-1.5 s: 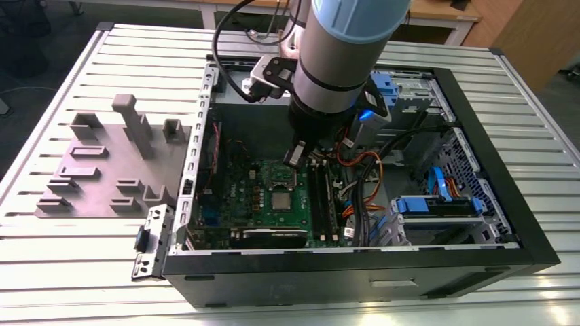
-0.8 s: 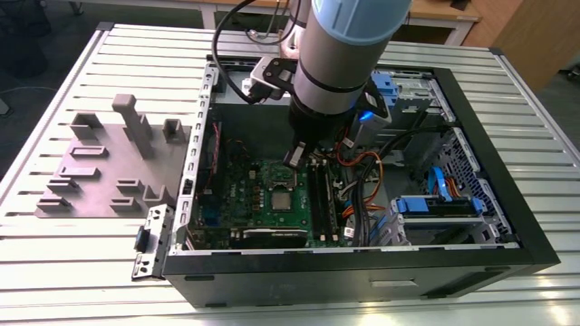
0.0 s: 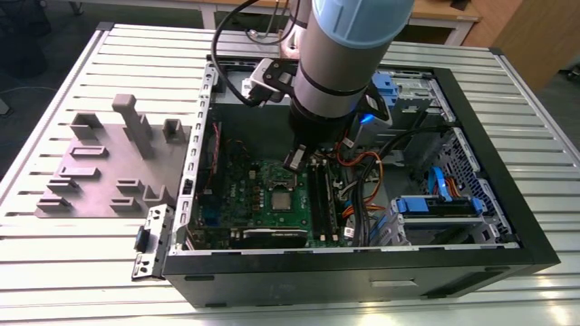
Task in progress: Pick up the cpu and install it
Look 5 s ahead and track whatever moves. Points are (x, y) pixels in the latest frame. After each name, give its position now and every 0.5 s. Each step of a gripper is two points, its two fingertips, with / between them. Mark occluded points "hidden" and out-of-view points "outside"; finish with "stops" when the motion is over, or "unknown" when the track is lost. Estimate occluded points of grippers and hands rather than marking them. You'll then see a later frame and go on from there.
metal CPU socket load plate: (280, 177) (280, 180) (281, 183) (281, 186) (281, 191) (282, 201) stops
gripper: (303, 164)/(302, 164) (303, 166)/(303, 166) (303, 167)/(303, 168) (303, 170)/(303, 170) (303, 171)/(303, 172) (300, 172)/(300, 173) (294, 174)/(294, 174) (294, 179)/(294, 179) (294, 181)/(294, 181) (293, 182)/(293, 182) (291, 185)/(291, 185)

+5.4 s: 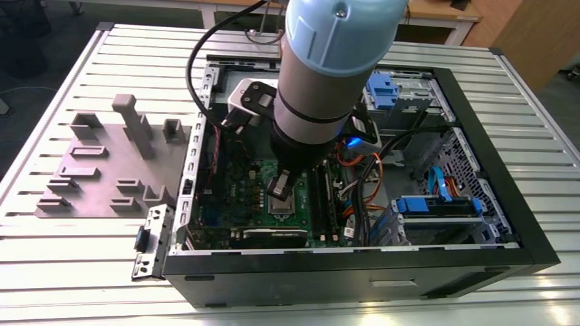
gripper: (290, 185)/(290, 186) (290, 185)/(290, 186) (290, 185)/(290, 186) (293, 185)/(293, 185) (296, 183)/(296, 184) (296, 182)/(296, 182) (296, 182)/(296, 182) (296, 182)/(296, 182) (296, 180)/(296, 181) (297, 176)/(297, 176) (298, 172)/(298, 172)

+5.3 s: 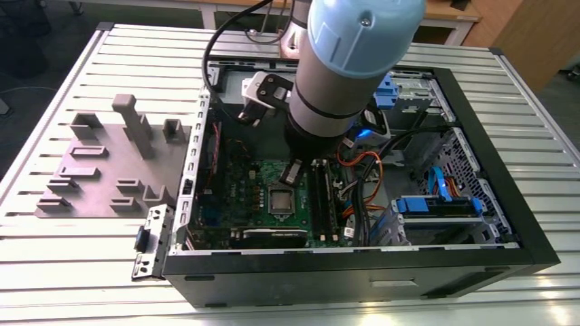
gripper: (299, 171)/(299, 171) (300, 167)/(300, 168) (300, 163)/(300, 163) (301, 160)/(301, 160) (304, 158)/(303, 159) (306, 157)/(305, 157) (307, 154)/(306, 155) stops

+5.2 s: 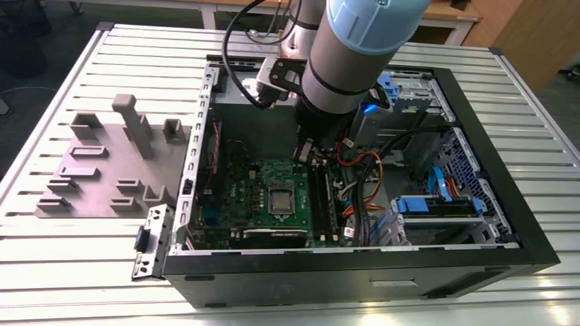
gripper: (304, 152)/(304, 152) (303, 153)/(303, 153) (303, 157)/(303, 157) (303, 160)/(303, 161) (303, 162)/(303, 162) (303, 162)/(303, 162) (303, 162)/(303, 162) (303, 163)/(303, 164) stops

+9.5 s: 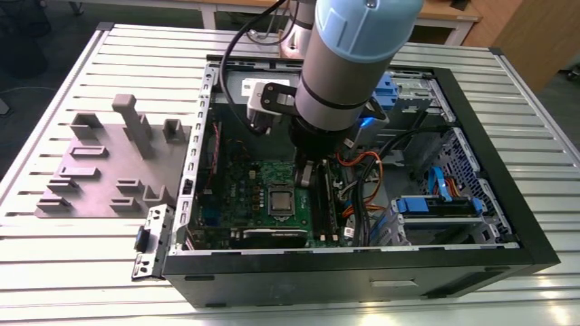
gripper: (302, 177)/(302, 177) (302, 179)/(302, 179) (302, 180)/(302, 180) (302, 180)/(302, 180) (301, 180)/(301, 181) (301, 181)/(301, 181) (301, 181)/(301, 182) (302, 184)/(302, 184) (302, 185)/(302, 185) (302, 187)/(302, 187) (302, 190)/(302, 190)

